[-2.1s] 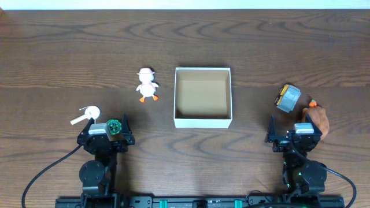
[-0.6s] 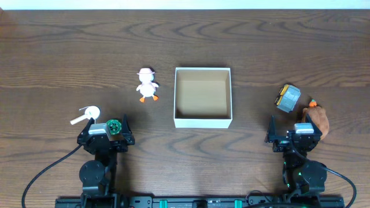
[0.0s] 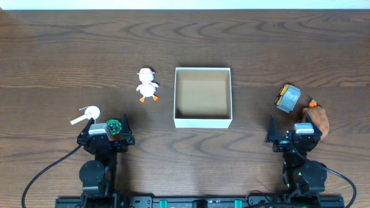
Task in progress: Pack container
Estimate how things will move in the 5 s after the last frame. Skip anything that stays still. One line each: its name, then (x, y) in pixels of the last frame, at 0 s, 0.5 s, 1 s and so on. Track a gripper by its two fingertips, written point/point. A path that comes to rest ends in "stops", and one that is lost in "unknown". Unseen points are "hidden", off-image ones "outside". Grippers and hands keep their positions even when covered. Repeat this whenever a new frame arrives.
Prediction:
robot's left gripper: (94, 119)/(124, 116) (94, 119)/(124, 116) (94, 119)/(124, 116) (100, 123)/(129, 119) (95, 109)/(125, 102) (100, 112)/(129, 105) stops
robot's right gripper: (272, 116)/(305, 115) (272, 116)/(305, 115) (269, 117)/(300, 116) (272, 101)/(304, 103) (283, 74)/(315, 79) (289, 82)/(316, 95) (279, 96)/(305, 108) (277, 94)/(301, 105) (279, 88)/(297, 95) (278, 90)/(298, 97) (278, 94)/(296, 101)

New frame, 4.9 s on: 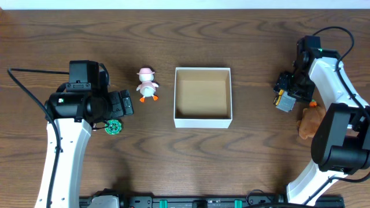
grey and yellow toy truck: (287, 98) (286, 98) (286, 97) (277, 76) (236, 80) (219, 85) (219, 89) (219, 91) (219, 95) stops
robot's right gripper: (278, 93)/(296, 100) (280, 95)/(294, 100) (281, 95)/(293, 99) (271, 75)/(284, 78) (214, 76)/(227, 76) (212, 83)/(224, 84) (215, 90)/(227, 91) (211, 88)/(229, 89) (233, 69)/(264, 74) (333, 100)/(361, 122) (304, 112)/(331, 125)

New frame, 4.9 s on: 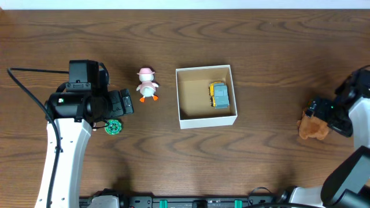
brown plush animal with orange top: (314, 121) (311, 122) (304, 117) (247, 53) (191, 79) (193, 91) stops
robot's left gripper: (100, 111)/(129, 104) (100, 111)/(129, 103) (100, 111)/(129, 103) (100, 111)/(129, 103) (100, 111)/(129, 104) (100, 111)/(129, 104) (100, 112)/(129, 104) (99, 100)/(129, 93) (124, 77)/(152, 75) (131, 89)/(155, 86) (141, 91)/(146, 91)
robot's right gripper: (308, 113)/(335, 128) (301, 120)/(323, 129) (304, 120)/(308, 122) (242, 60)/(248, 56) (196, 83)/(199, 78) (191, 94)/(203, 71) (204, 71)/(227, 50) (288, 70)/(319, 78) (281, 88)/(309, 97) stops

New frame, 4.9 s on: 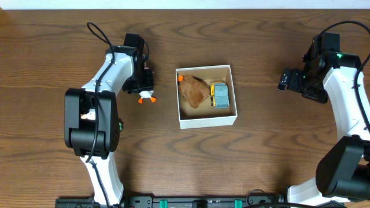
toy duck with pink hat: (146, 86) (144, 86) (181, 92) (205, 102) (204, 112) stops
robot's left gripper: (139, 91)/(148, 89) (142, 88)/(143, 88) (180, 84)/(180, 84) (186, 94)/(203, 110) (159, 83)/(186, 98) (78, 98)/(108, 85) (102, 126)/(127, 114) (103, 132)/(127, 119) (103, 129)/(126, 116) (104, 134)/(126, 122) (108, 133)/(122, 125)

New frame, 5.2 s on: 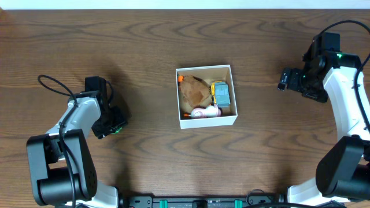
round green plastic toy: (114, 125) (114, 125) (113, 122) hidden hidden hidden hidden (185, 106) stops
robot's left gripper: (108, 132)/(122, 125) (109, 131)/(121, 124) (107, 124)/(118, 118) (142, 89)/(156, 90) (190, 97)/(201, 105) (167, 85)/(193, 99) (67, 111)/(90, 90) (78, 131)/(85, 106) (84, 130)/(85, 106) (80, 132)/(81, 108) (79, 124)/(80, 117)

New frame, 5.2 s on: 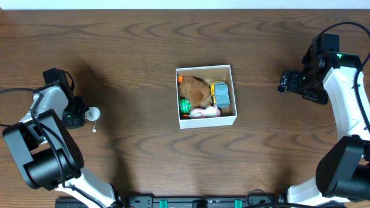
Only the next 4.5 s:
white rattle drum with wooden handle: (87, 116) (87, 118) (128, 98) (175, 94) (190, 103) (189, 106) stops
robot's left gripper: (80, 124)/(80, 118) (80, 120)/(81, 119) (114, 73)/(115, 72) (197, 88)/(199, 89) (190, 81)/(204, 91) (174, 77)/(196, 87) (122, 76)/(146, 73) (120, 78)/(145, 74) (113, 68)/(142, 63) (90, 77)/(123, 68)
robot's right gripper: (280, 89)/(309, 98) (280, 89)/(309, 98) (280, 89)/(309, 97) (280, 89)/(309, 97) (280, 89)/(309, 97) (280, 88)/(309, 97) (260, 84)/(289, 86) (257, 84)/(285, 85) (261, 52)/(290, 53) (275, 51)/(307, 56)

